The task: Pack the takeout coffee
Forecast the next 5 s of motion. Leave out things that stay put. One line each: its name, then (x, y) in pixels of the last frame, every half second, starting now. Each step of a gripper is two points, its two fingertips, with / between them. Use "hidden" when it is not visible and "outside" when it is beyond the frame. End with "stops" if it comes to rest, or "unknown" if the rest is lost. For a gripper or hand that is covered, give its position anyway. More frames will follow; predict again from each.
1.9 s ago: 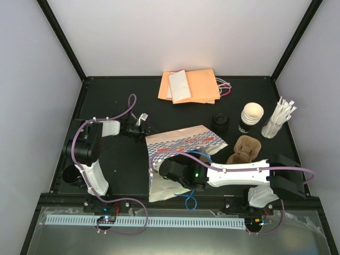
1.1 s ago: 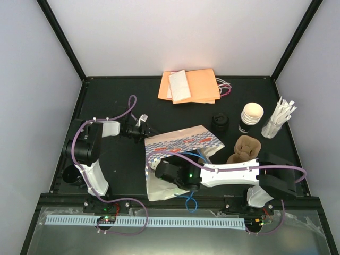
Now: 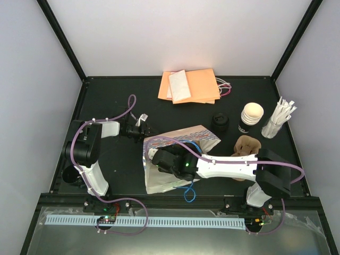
checkered paper bag: (176, 157) (176, 155) (175, 143) (175, 136) (174, 133) (174, 133) (175, 133) (175, 132) (176, 134) (179, 135) (178, 137)
black-lidded coffee cup: hidden hidden hidden (161, 143) (161, 142) (161, 140) (161, 140) (161, 139) (163, 139) (168, 140) (168, 141)
robot's left gripper: (156, 139)/(159, 135) (153, 136)/(158, 131) (140, 128)/(148, 123) (134, 125)/(143, 121) (132, 124)/(141, 121) (131, 126)/(140, 123) (130, 127)/(139, 125) (133, 126)/(144, 126) (133, 126)/(145, 128) (132, 128)/(145, 130) (141, 122)/(152, 125)
robot's right gripper: (163, 161)/(168, 147) (163, 159)/(168, 145) (162, 154)/(168, 140) (161, 150)/(168, 137) (160, 148)/(167, 135) (160, 145)/(167, 133) (159, 143)/(167, 132) (159, 143)/(167, 132) (159, 146)/(170, 131) (165, 147)/(177, 131) (166, 145)/(178, 129)

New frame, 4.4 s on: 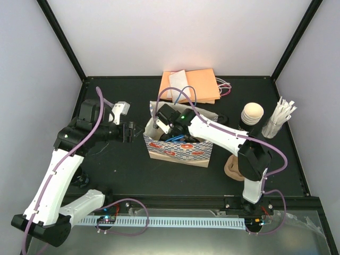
checkered paper bag: (180, 134) (179, 137) (177, 138) (176, 138) (170, 136) (164, 133) (158, 129) (154, 126) stops
white wrapped straw: (276, 117) (276, 117) (276, 117) (276, 117) (276, 117) (276, 117) (276, 117) (276, 117) (276, 117) (276, 116) (269, 110)
black-lidded coffee cup: (168, 140) (168, 141) (168, 141) (166, 141) (161, 140) (155, 136) (148, 132) (143, 129) stops
robot's left gripper: (132, 128)/(144, 130) (140, 124)/(151, 126) (144, 124)/(148, 125) (142, 124)/(142, 124) (135, 121)/(136, 121) (118, 114)/(119, 114) (110, 112)/(120, 111) (101, 112)/(122, 112) (104, 112)/(125, 113) stops
robot's right gripper: (164, 146)/(176, 131) (166, 145)/(178, 130) (166, 143)/(179, 127) (166, 134)/(181, 117) (175, 113)/(195, 97) (217, 94)/(242, 90) (268, 104)/(282, 112) (275, 104)/(282, 108) (277, 104)/(281, 107) (281, 104)/(281, 104) (285, 93)/(285, 93)

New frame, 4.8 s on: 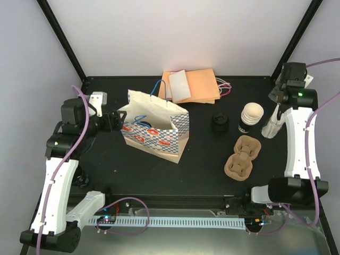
white wrapped straw: (276, 114) (256, 103) (226, 95) (193, 93) (173, 95) (166, 120) hidden hidden hidden hidden hidden
robot's left gripper: (106, 112)/(125, 113) (106, 112)/(125, 113) (108, 114)/(127, 115) (108, 115)/(127, 116) (108, 115)/(127, 116) (107, 114)/(127, 115) (107, 114)/(127, 115) (108, 114)/(127, 116) (114, 113)/(133, 116) (118, 114)/(137, 118) (118, 113)/(136, 118)
robot's right gripper: (286, 96)/(286, 96) (286, 86)/(286, 86) (245, 84)/(245, 84) (216, 78)/(216, 78) (192, 82)/(192, 82) (174, 84)/(184, 79) (183, 86)/(196, 81) (246, 87)/(257, 89) (260, 102)/(271, 106) (270, 111)/(279, 115) (280, 98)/(286, 101)

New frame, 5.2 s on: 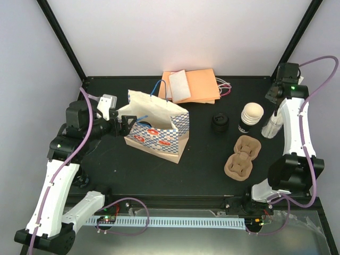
white wrapped straw: (276, 117) (276, 117) (276, 117) (276, 117) (276, 117) (276, 117) (276, 117) (276, 117) (276, 117) (276, 113) (266, 105)
robot's right gripper: (279, 96)/(284, 99) (274, 97)/(280, 100) (275, 98)/(281, 100) (275, 101)/(280, 103) (275, 102)/(280, 104) (277, 102)/(283, 104) (275, 102)/(281, 105) (277, 103)/(280, 105) (280, 103)/(280, 103) (287, 97)/(287, 97) (294, 81)/(294, 81)

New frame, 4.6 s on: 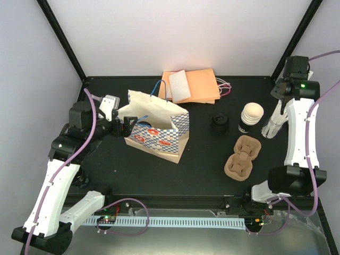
white wrapped straw: (276, 112) (263, 102) (248, 93) (223, 91) (197, 96) (174, 103) (165, 103) (158, 99) hidden hidden hidden
robot's left gripper: (117, 113)/(137, 119) (117, 113)/(137, 119) (118, 114)/(137, 119) (119, 115)/(138, 119) (117, 116)/(136, 120) (116, 116)/(135, 120) (115, 116)/(135, 120) (114, 116)/(134, 120) (111, 116)/(132, 120) (111, 121)/(132, 124) (109, 140)/(128, 140)
robot's right gripper: (288, 94)/(288, 94) (292, 79)/(292, 79) (255, 72)/(255, 72) (230, 67)/(230, 67) (202, 76)/(202, 76) (175, 88)/(175, 88) (167, 90)/(167, 90) (156, 87)/(156, 87) (154, 84)/(158, 82) (174, 103)/(190, 95) (185, 125)/(200, 117)

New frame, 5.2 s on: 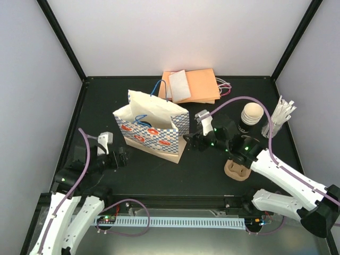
checkered paper bag: (154, 126) (154, 126) (154, 126) (154, 126) (154, 121) (153, 115) (153, 109) stops
robot's left gripper: (117, 154)/(133, 151) (134, 161)/(140, 158) (143, 156)/(143, 156) (144, 156)/(144, 156) (145, 149)/(145, 149) (146, 141)/(146, 141) (138, 135)/(140, 133) (115, 129)/(130, 124) (105, 125)/(125, 124) (103, 129)/(122, 126) (104, 131)/(123, 127)
robot's right gripper: (184, 137)/(197, 128) (182, 153)/(193, 146) (177, 160)/(187, 155) (174, 161)/(184, 157) (173, 147)/(183, 144) (174, 137)/(185, 135) (178, 133)/(192, 128) (194, 126)/(213, 120) (220, 125)/(238, 125) (215, 145)/(215, 145) (222, 153)/(222, 153)

